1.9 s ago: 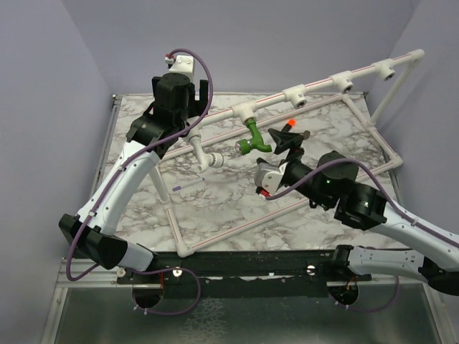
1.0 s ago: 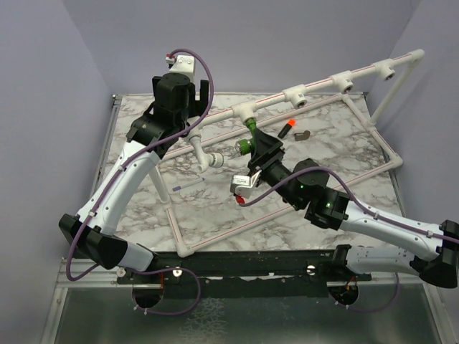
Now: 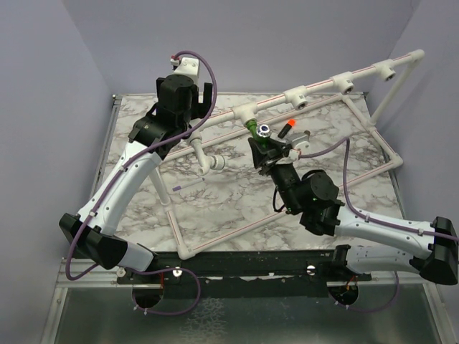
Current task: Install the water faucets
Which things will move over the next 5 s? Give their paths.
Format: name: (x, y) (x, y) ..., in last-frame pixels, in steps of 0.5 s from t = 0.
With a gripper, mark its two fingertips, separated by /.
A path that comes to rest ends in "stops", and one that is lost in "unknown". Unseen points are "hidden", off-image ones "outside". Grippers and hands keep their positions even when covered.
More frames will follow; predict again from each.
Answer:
robot's right gripper: (251, 137)/(258, 134) (253, 134)/(256, 137) (251, 134)/(251, 138) (246, 143)/(253, 153) (277, 142)/(289, 145) (274, 149)/(300, 134) (267, 164)/(284, 136) (262, 150)/(270, 126) (257, 143)/(262, 127) (259, 139)/(262, 134) (252, 142)/(259, 138)

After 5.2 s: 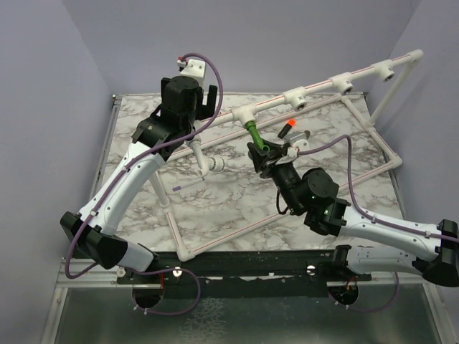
robot's right gripper: (250, 142)/(257, 139) (250, 140)/(253, 142) (250, 138)/(250, 142) (257, 142)/(263, 153) (275, 139)/(289, 143) (273, 148)/(296, 130) (265, 165)/(273, 139) (257, 151)/(264, 132) (252, 146)/(256, 132) (254, 139)/(256, 135) (251, 141)/(258, 136)

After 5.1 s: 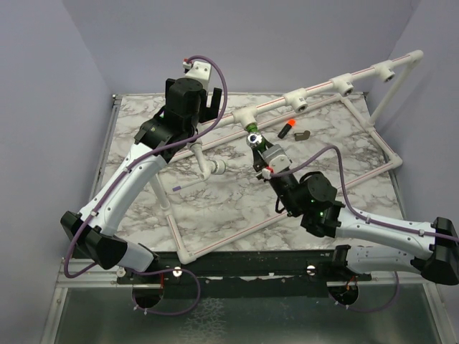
green faucet: (255, 140) (261, 139) (264, 141) (265, 144) (264, 143) stops
robot's right gripper: (251, 141)/(258, 136) (250, 140)/(256, 139) (251, 138)/(252, 142) (254, 141)/(254, 146) (257, 148)/(264, 155) (286, 146)/(303, 143) (290, 154)/(313, 130) (274, 157)/(282, 133) (262, 155)/(266, 137) (261, 146)/(263, 142) (259, 145)/(263, 141)

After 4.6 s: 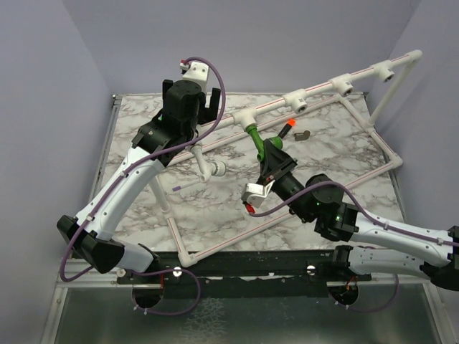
green faucet: (264, 143) (260, 144) (255, 146) stops
robot's right gripper: (262, 144)/(263, 142) (257, 146)/(262, 142) (252, 147)/(258, 146) (253, 145)/(254, 148) (250, 143)/(251, 146) (265, 142)/(267, 150) (280, 147)/(293, 148) (276, 161)/(299, 135) (258, 165)/(266, 140) (252, 152)/(257, 137) (253, 149)/(255, 145)

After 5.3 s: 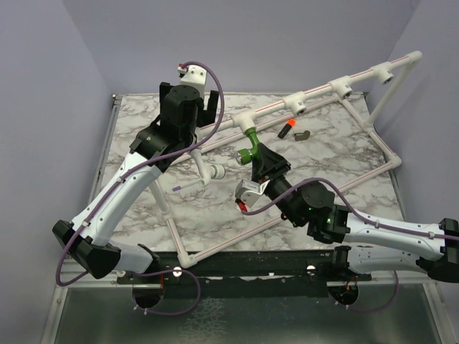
robot's left gripper: (175, 102)/(206, 107) (175, 102)/(206, 107) (175, 101)/(206, 106) (175, 101)/(206, 106) (175, 101)/(206, 106) (175, 101)/(206, 106) (174, 101)/(206, 106) (174, 101)/(205, 106) (173, 98)/(205, 103) (170, 77)/(205, 80) (186, 77)/(220, 87)
robot's right gripper: (252, 151)/(257, 145) (251, 153)/(261, 146) (253, 153)/(263, 146) (252, 154)/(273, 131) (250, 161)/(257, 138) (245, 154)/(250, 139) (245, 149)/(248, 141) (242, 150)/(249, 139) (242, 155)/(255, 134) (266, 162)/(287, 133) (282, 170)/(309, 152)

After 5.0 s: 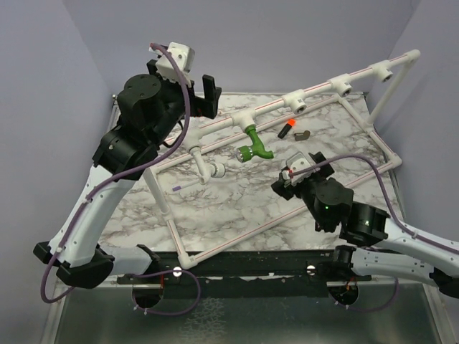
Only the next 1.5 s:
robot's left gripper: (186, 77)/(220, 87) (182, 95)/(214, 107) (161, 104)/(195, 118) (164, 114)/(197, 130)
robot's right gripper: (282, 171)/(309, 152) (296, 167)/(323, 161) (315, 167)/(340, 169) (312, 160)/(337, 162)

